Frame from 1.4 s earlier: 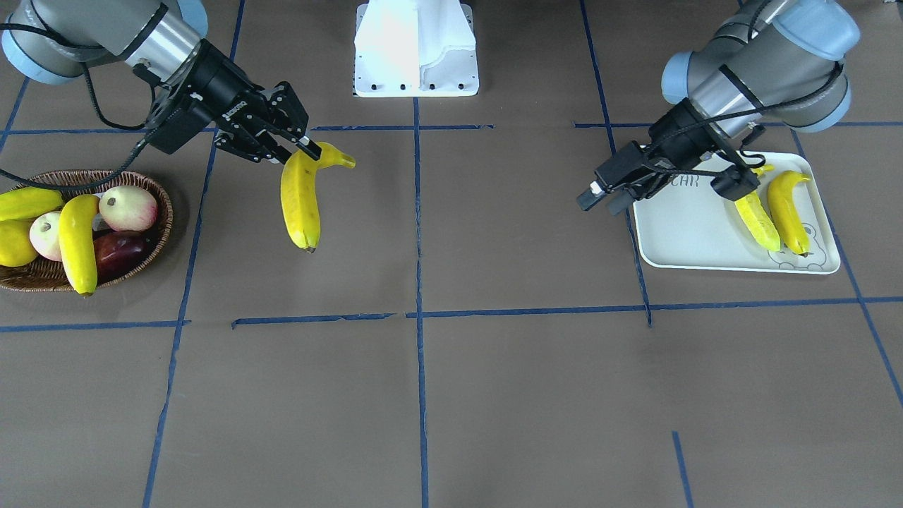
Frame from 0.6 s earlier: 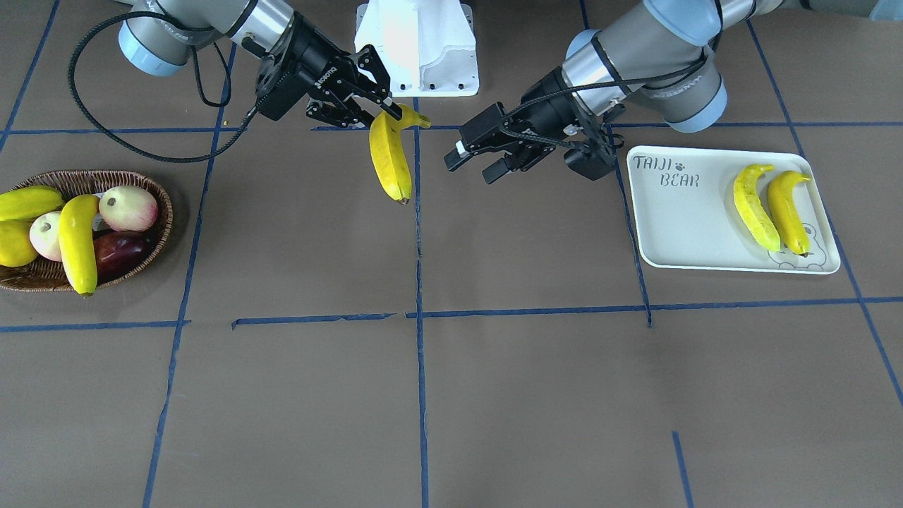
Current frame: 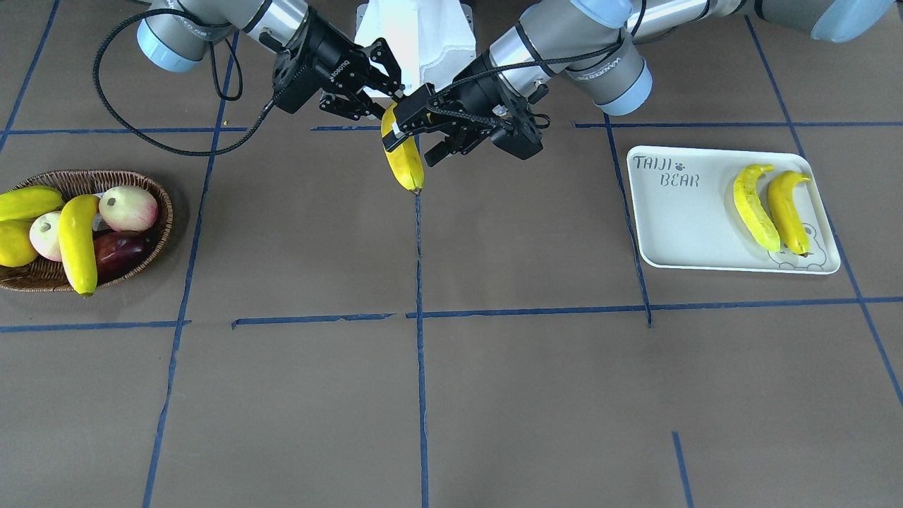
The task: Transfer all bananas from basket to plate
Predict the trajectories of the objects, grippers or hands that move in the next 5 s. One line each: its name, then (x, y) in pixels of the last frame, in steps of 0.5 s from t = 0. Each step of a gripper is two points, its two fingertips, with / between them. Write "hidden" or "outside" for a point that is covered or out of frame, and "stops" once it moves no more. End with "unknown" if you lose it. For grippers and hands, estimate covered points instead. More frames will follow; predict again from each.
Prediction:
yellow banana: (404, 147) (404, 147) (405, 147) (409, 149) (427, 158) (516, 170) (623, 182) (728, 195) (725, 199) (721, 204) (720, 206)
robot's left gripper: (424, 162)/(385, 147) (411, 159)/(378, 146) (403, 157)/(381, 149) (400, 158)/(386, 153) (429, 176)/(415, 172) (570, 213)/(558, 213) (689, 210)/(676, 211) (726, 209)/(713, 211) (738, 209)/(708, 215) (733, 192)/(695, 196) (726, 190)/(688, 195)
robot's right gripper: (411, 107)/(395, 120) (412, 105)/(396, 118) (412, 105)/(396, 118) (419, 93)/(384, 122) (414, 76)/(373, 110) (361, 94)/(314, 123) (282, 139)/(228, 161) (253, 156)/(196, 174) (229, 164)/(171, 181) (134, 168)/(71, 184) (97, 189)/(35, 204)

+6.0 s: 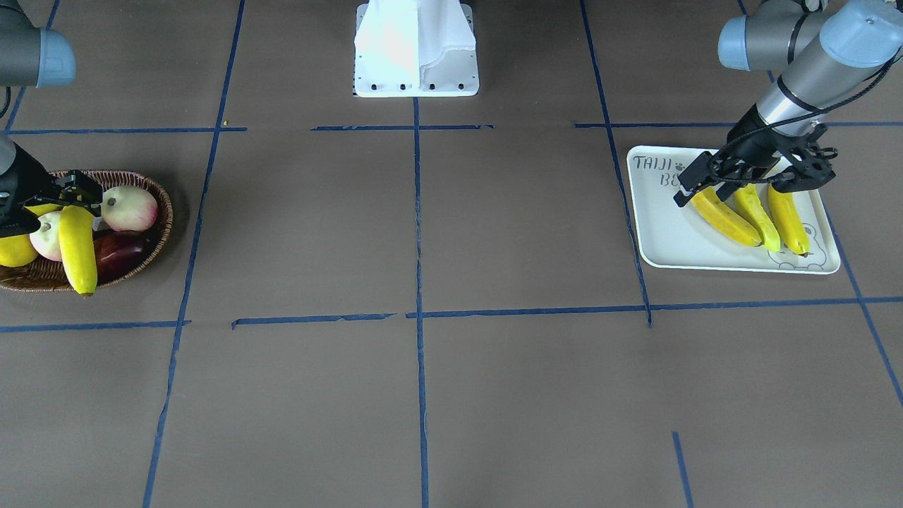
yellow banana: (78, 243) (78, 243) (73, 238) (59, 224) (44, 196) (117, 188) (207, 183) (271, 164) (334, 146) (377, 134) (377, 135)
robot's left gripper: (717, 199)/(678, 204) (715, 200)/(676, 204) (715, 200)/(675, 204) (714, 200)/(675, 204) (713, 200)/(673, 204) (675, 202)/(638, 207) (608, 194)/(575, 198) (507, 159)/(471, 149) (452, 149)/(411, 133) (419, 153)/(377, 137) (398, 154)/(354, 139)
robot's right gripper: (98, 212)/(40, 222) (108, 208)/(53, 218) (95, 210)/(68, 215) (87, 195)/(61, 200) (82, 150)/(57, 159) (181, 144)/(159, 155) (320, 147)/(304, 160) (371, 111)/(360, 127) (394, 100)/(382, 116) stops

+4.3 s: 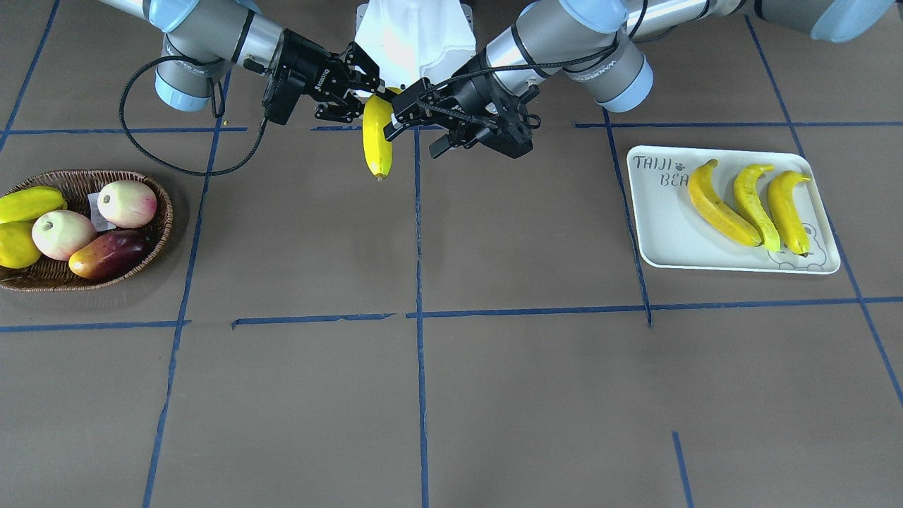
yellow banana: (377, 134) (377, 135) (377, 135) (378, 137) (400, 147) (455, 173) (557, 183) (679, 186) (682, 194) (685, 202) (687, 206)
robot's left gripper: (428, 153)/(386, 137) (402, 154)/(359, 139) (390, 154)/(354, 142) (379, 155)/(363, 150) (389, 164)/(373, 159) (510, 212)/(494, 212) (625, 208)/(609, 211) (686, 208)/(669, 212) (713, 208)/(674, 220) (751, 201)/(701, 210) (892, 199)/(834, 198)
robot's right gripper: (397, 101)/(386, 117) (398, 101)/(387, 117) (398, 101)/(386, 118) (398, 100)/(386, 118) (398, 83)/(372, 121) (362, 95)/(325, 129) (239, 146)/(183, 167) (128, 175)/(59, 194) (66, 190)/outside outside outside

